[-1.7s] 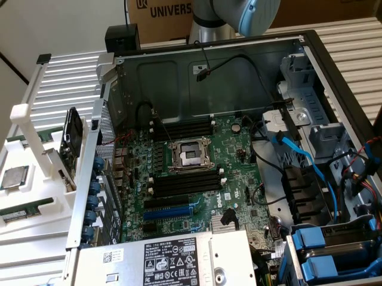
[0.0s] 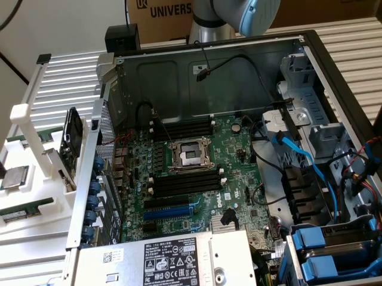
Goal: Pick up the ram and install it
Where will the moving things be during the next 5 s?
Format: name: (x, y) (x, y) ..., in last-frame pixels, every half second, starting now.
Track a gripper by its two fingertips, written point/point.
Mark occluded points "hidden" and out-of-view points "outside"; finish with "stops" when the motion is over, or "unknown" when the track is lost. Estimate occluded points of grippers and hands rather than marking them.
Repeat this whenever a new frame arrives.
black robot gripper: (5, 173)/(1, 178) (7, 177)/(3, 183) (9, 182)/(5, 188) (12, 186)/(6, 193) (13, 189)/(7, 196) (14, 191)/(9, 198) (15, 192)/(10, 199) (15, 191)/(10, 201) (15, 191)/(10, 203) (15, 191)/(10, 205) (17, 192)/(12, 206)

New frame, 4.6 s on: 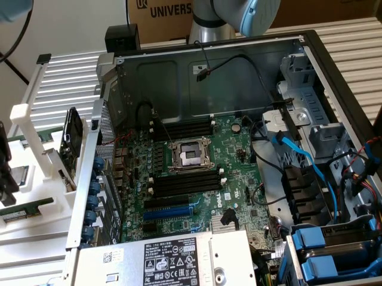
black robot gripper: (15, 191)/(10, 205) (17, 192)/(12, 206) (19, 193)/(15, 208) (21, 195)/(17, 209) (23, 196)/(19, 210) (24, 197)/(20, 211) (25, 198)/(21, 212) (27, 198)/(22, 213) stops

